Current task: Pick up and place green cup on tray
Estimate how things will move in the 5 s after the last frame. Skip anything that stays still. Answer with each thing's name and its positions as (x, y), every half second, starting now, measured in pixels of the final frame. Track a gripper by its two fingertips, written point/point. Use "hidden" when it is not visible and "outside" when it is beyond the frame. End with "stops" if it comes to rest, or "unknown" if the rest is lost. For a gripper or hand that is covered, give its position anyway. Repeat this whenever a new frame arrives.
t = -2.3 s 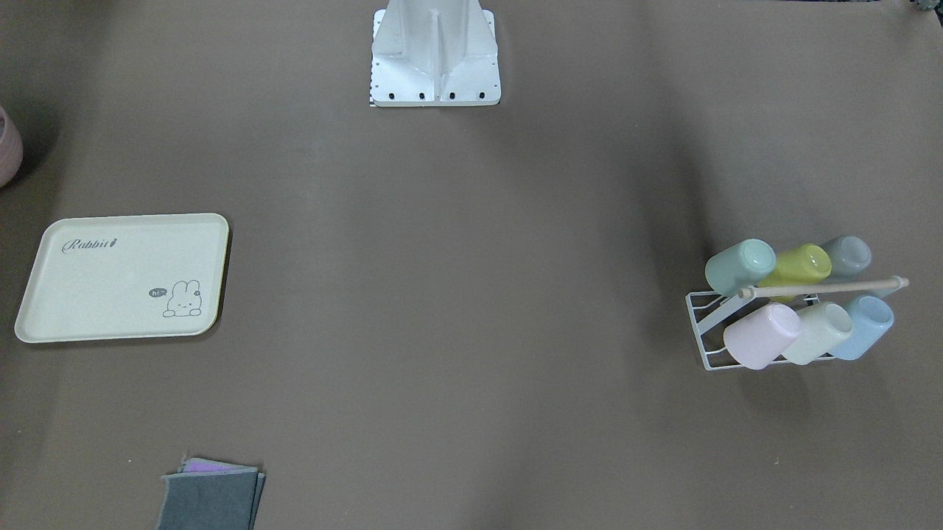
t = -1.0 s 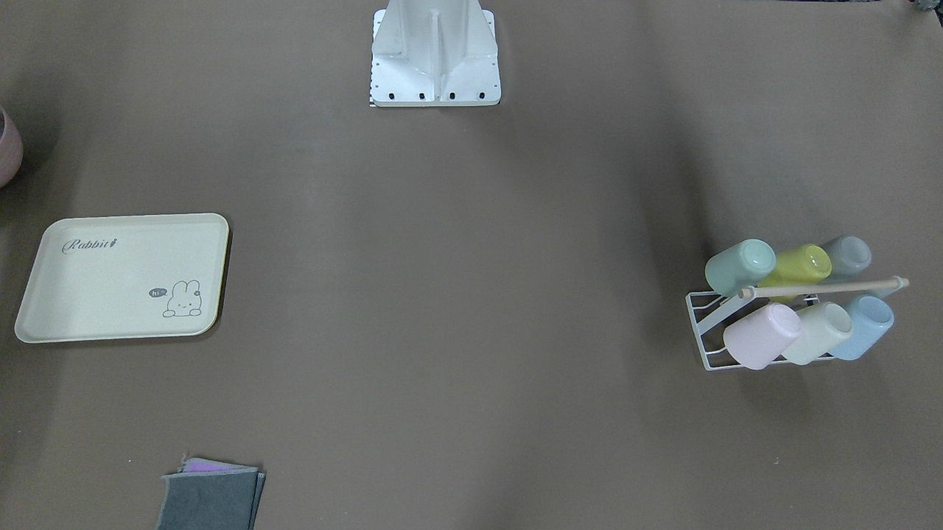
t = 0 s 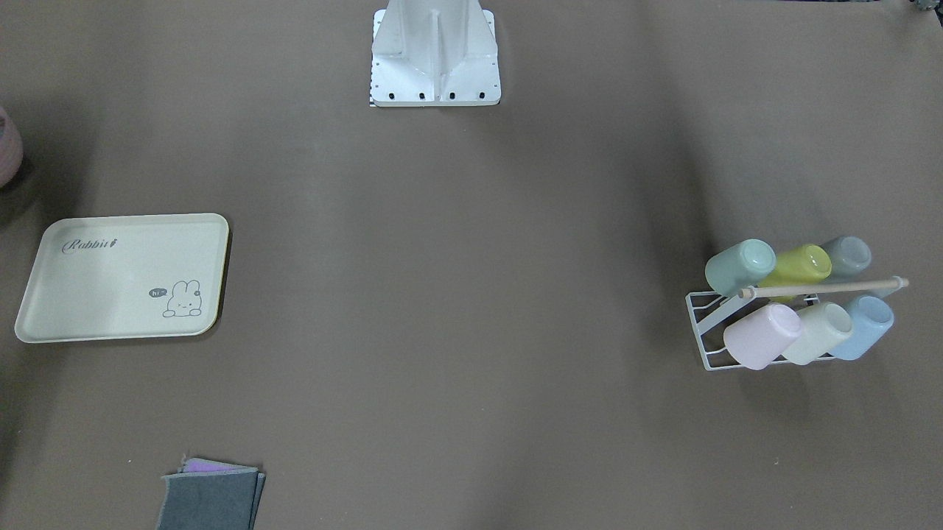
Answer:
robot's right gripper: outside (12, 269)/outside (26, 271)/outside (39, 279)/outside (51, 279)/(4, 276) (57, 277)/(13, 275) (56, 276)/(17, 275) (51, 275)/(25, 274) (47, 274)/(25, 273) stops

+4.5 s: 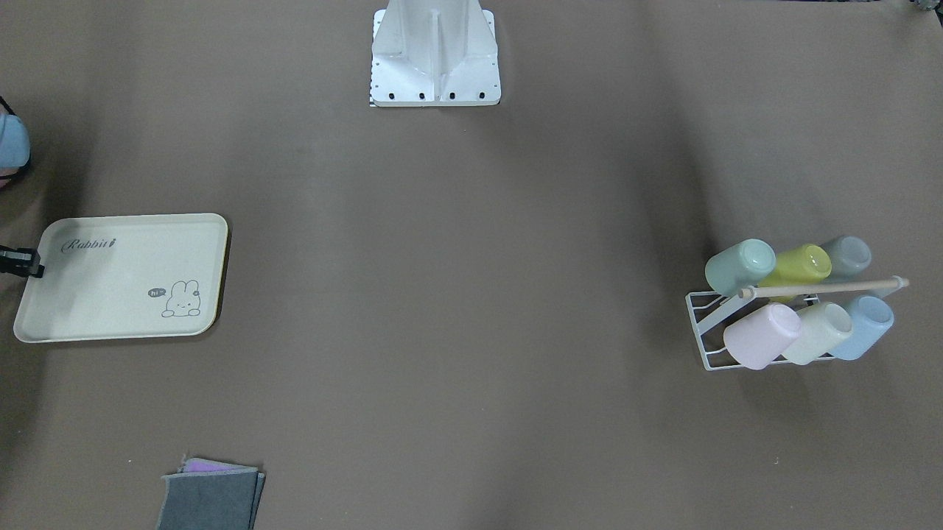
white rabbit tray: (122, 278) (121, 280) (120, 282) (120, 284) (122, 286) (123, 288) (123, 286) (122, 281) (122, 277) (179, 277) (236, 278)
robot's left gripper: outside outside outside outside outside outside outside outside/(900, 174) (911, 187)/(846, 157) (855, 172)/(813, 142) (818, 166)/(805, 145)
robot's right gripper: (43, 273)/(30, 273) (41, 272)/(30, 272) (39, 273)/(35, 273) (38, 273)/(34, 273) (30, 274)/(27, 274) (30, 274)/(27, 275) (29, 271)/(27, 271) (22, 262)/(20, 263) (29, 257)/(27, 257) (71, 260)/(68, 260) (135, 263)/(133, 263)

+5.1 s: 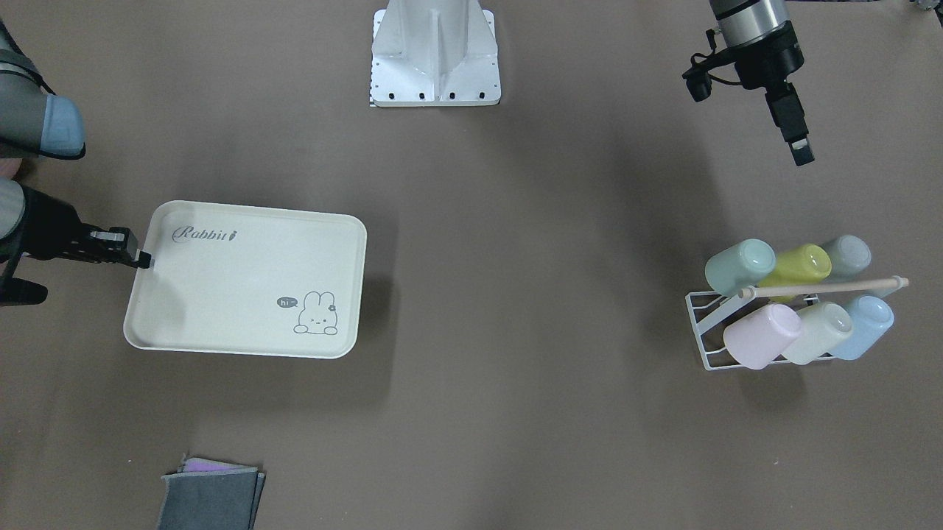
white rabbit tray: (246, 278) (310, 268) (375, 258) (430, 249) (455, 243) (465, 242) (476, 242) stops
robot's left gripper: (807, 164)/(799, 144) (744, 169)/(764, 152) (709, 192)/(744, 176) (713, 215)/(754, 197) (719, 228)/(760, 208) (718, 242)/(759, 220) (720, 258)/(762, 236) (723, 269)/(765, 245) (730, 273)/(772, 248) (726, 276)/(768, 251) (720, 280)/(760, 257)
robot's right gripper: (147, 262)/(145, 263) (211, 258)/(208, 258) (285, 250)/(282, 250) (337, 239)/(335, 240) (365, 232)/(363, 232) (383, 233)/(381, 233) (392, 228)/(389, 229) (396, 228)/(392, 228) (398, 233)/(375, 238) (376, 244)/(331, 253) (314, 264)/(267, 272)

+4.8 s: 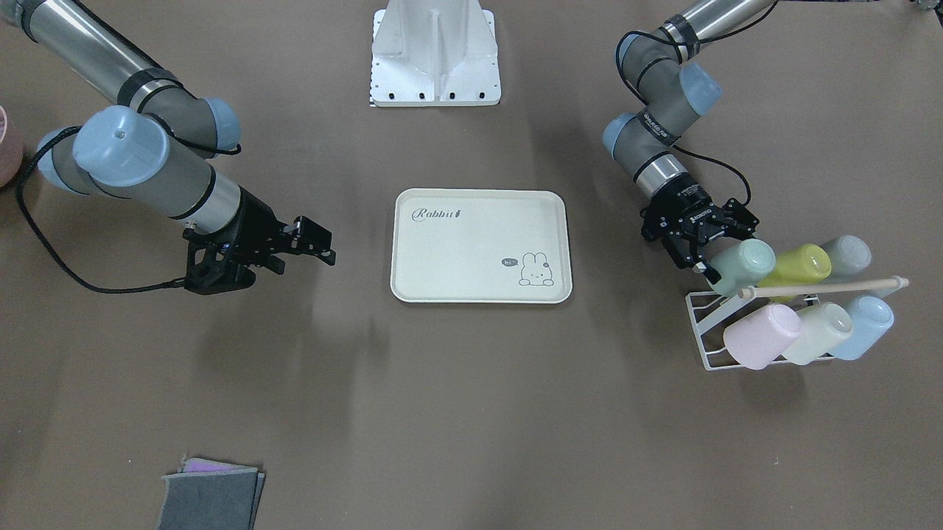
mint green cup: (740, 266) (743, 265) (746, 262) (750, 243) (754, 224) (719, 221) (645, 227) (540, 231) (489, 241) (477, 241) (467, 240)
robot's left gripper: (721, 279)/(762, 255) (725, 281)/(757, 262) (731, 276)/(762, 259) (760, 247)/(791, 231) (749, 227)/(780, 217) (718, 214)/(737, 218) (644, 232)/(631, 238) (555, 244)/(526, 231) (504, 259)/(475, 233) (487, 256)/(461, 226) (479, 258)/(454, 229)
robot's right gripper: (333, 259)/(287, 268) (292, 264)/(243, 266) (232, 278)/(177, 277) (160, 270)/(95, 278) (103, 255)/(37, 269) (72, 232)/(6, 246) (27, 216)/outside outside outside outside outside

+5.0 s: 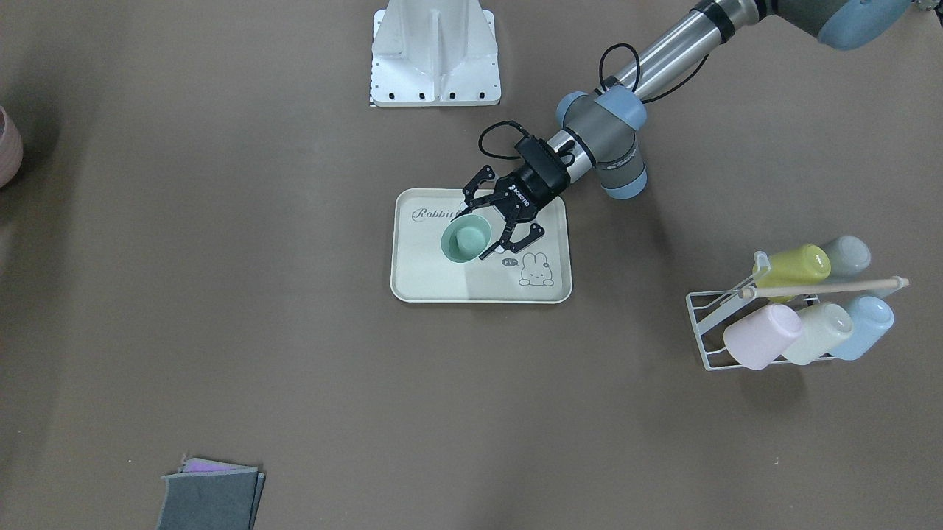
robot's left gripper: (479, 257)/(454, 227) (478, 267)/(453, 239) (477, 266)/(451, 237) (487, 263)/(455, 226) (485, 246)/(452, 205) (541, 274)/(487, 236) (820, 341)/(727, 326) outside outside stops

